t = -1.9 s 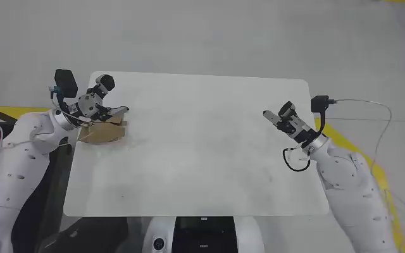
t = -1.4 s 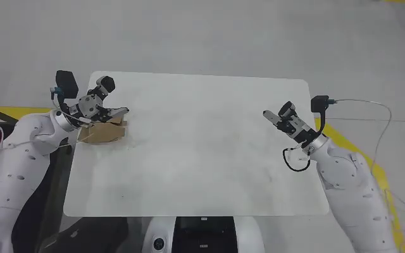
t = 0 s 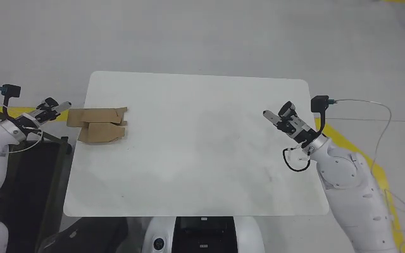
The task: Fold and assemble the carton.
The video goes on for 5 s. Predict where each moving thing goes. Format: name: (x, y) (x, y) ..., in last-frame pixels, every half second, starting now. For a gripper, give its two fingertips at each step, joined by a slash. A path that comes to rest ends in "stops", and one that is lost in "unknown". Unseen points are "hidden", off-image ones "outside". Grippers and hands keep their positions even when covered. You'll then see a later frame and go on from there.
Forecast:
brown cardboard carton: (100, 124) (100, 124) (100, 124) (100, 124) (106, 124) (113, 115) (134, 119) (158, 124) (169, 116) (171, 114) (179, 113)
robot's left gripper: (56, 102)/(70, 104) (54, 104)/(69, 105) (56, 119)/(75, 115) (65, 118)/(78, 113) (75, 115)/(75, 115) (80, 101)/(80, 101) (96, 93)/(95, 93) (124, 95)/(124, 95) (138, 81)/(138, 81) (138, 81)/(138, 81) (150, 82)/(150, 81)
robot's right gripper: (264, 114)/(280, 105) (264, 114)/(280, 105) (264, 114)/(280, 105) (264, 114)/(280, 105) (264, 114)/(280, 105) (264, 114)/(280, 105) (264, 114)/(280, 105) (264, 114)/(280, 105) (264, 114)/(280, 105) (264, 114)/(280, 105) (248, 129)/(255, 120)

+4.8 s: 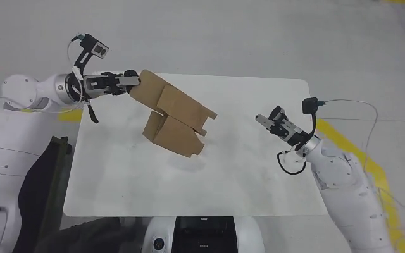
brown cardboard carton: (173, 114) (187, 113) (192, 115) (199, 115) (198, 115) (200, 116) (201, 118) (201, 118) (199, 118) (201, 122) (197, 140)
robot's left gripper: (142, 81)/(142, 81) (160, 81)/(160, 81) (165, 84)/(165, 84) (172, 85)/(171, 85) (170, 88)/(170, 88) (175, 91)/(175, 91) (175, 91)/(175, 91) (174, 89)/(174, 89) (172, 88)/(172, 88) (161, 98)/(155, 86) (157, 121)/(147, 115)
robot's right gripper: (257, 118)/(270, 110) (242, 143)/(238, 133) (240, 144)/(230, 138) (230, 148)/(219, 144) (243, 148)/(221, 144) (245, 144)/(220, 144) (235, 140)/(218, 142) (227, 139)/(215, 141) (216, 140)/(216, 140) (217, 141)/(217, 141) (213, 155)/(213, 155)

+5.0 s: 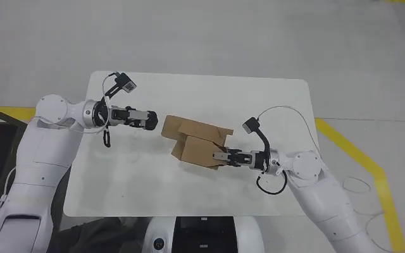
brown cardboard carton: (197, 140) (195, 141) (192, 141) (191, 142) (191, 145) (192, 148) (190, 148) (188, 149) (186, 152) (188, 150) (188, 146)
robot's left gripper: (157, 121)/(147, 115) (165, 133)/(158, 129) (170, 135)/(168, 134) (171, 138)/(167, 136) (171, 141)/(163, 136) (174, 143)/(168, 137) (177, 143)/(170, 134) (181, 151)/(172, 139) (187, 161)/(178, 147) (184, 161)/(175, 147) (184, 149)/(172, 137)
robot's right gripper: (213, 155)/(213, 155) (214, 150)/(214, 150) (209, 153)/(209, 153) (205, 155)/(205, 155) (206, 156)/(206, 156) (204, 155)/(204, 155) (200, 156)/(200, 157) (200, 153)/(200, 153) (201, 149)/(201, 149) (201, 147)/(201, 147) (203, 142)/(203, 142)

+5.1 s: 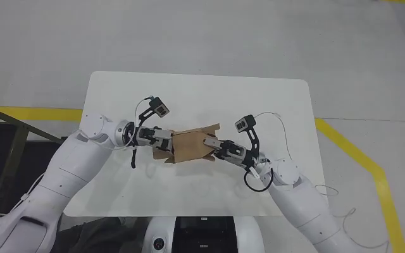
brown cardboard carton: (188, 145) (184, 134) (183, 133) (184, 132) (181, 128) (180, 132) (183, 133) (186, 134) (187, 137) (187, 143) (186, 144)
robot's left gripper: (185, 147)/(171, 135) (182, 134)/(168, 122) (187, 133)/(181, 127) (188, 132)/(187, 130) (183, 130)/(183, 130) (180, 134)/(180, 134) (186, 136)/(186, 136) (188, 137)/(188, 136) (187, 136)/(187, 134) (182, 145)/(175, 137) (184, 146)/(175, 137)
robot's right gripper: (204, 141)/(203, 141) (202, 140)/(202, 140) (201, 139)/(201, 139) (203, 138)/(203, 138) (213, 135)/(203, 142) (223, 141)/(207, 146) (225, 144)/(206, 146) (210, 143)/(202, 146) (200, 144)/(200, 144) (204, 140)/(204, 140) (206, 139)/(206, 139)

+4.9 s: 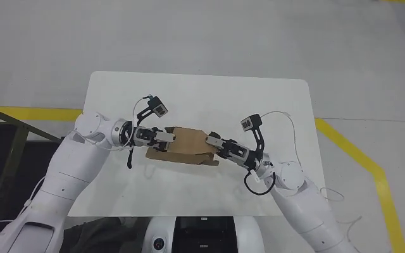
brown cardboard carton: (185, 145) (187, 139) (184, 137) (184, 138) (184, 140) (184, 140) (182, 138) (181, 135) (179, 134) (174, 135) (174, 138)
robot's left gripper: (184, 148)/(172, 138) (187, 142)/(184, 138) (186, 140)/(186, 139) (185, 139)/(185, 139) (189, 141)/(189, 140) (193, 145)/(193, 145) (183, 142)/(183, 142) (182, 140)/(182, 140) (183, 136)/(183, 136) (177, 137)/(177, 137) (177, 141)/(177, 141)
robot's right gripper: (206, 139)/(206, 139) (206, 139)/(206, 139) (206, 138)/(206, 138) (216, 136)/(206, 142) (225, 141)/(204, 147) (205, 141)/(190, 146) (225, 138)/(204, 141) (219, 150)/(197, 153) (203, 158)/(183, 161) (206, 159)/(186, 160) (214, 148)/(193, 152)

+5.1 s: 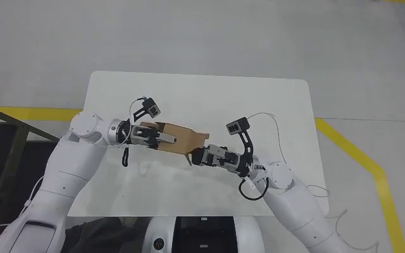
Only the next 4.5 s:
brown cardboard carton: (175, 139) (180, 144) (182, 150) (183, 156) (180, 160) (177, 155) (176, 143) (175, 139) (174, 139) (173, 141)
robot's left gripper: (177, 140)/(177, 140) (181, 146)/(181, 146) (184, 152)/(184, 152) (185, 159)/(185, 159) (184, 159)/(184, 158) (179, 151)/(178, 150) (174, 145)/(174, 145) (171, 139)/(170, 139) stops
robot's right gripper: (211, 148)/(191, 153) (212, 137)/(192, 143) (218, 130)/(199, 135) (218, 128)/(198, 134) (217, 129)/(194, 137) (231, 118)/(207, 127) (221, 128)/(211, 137) (209, 138)/(202, 148) (194, 146)/(188, 155) (187, 151)/(183, 157)

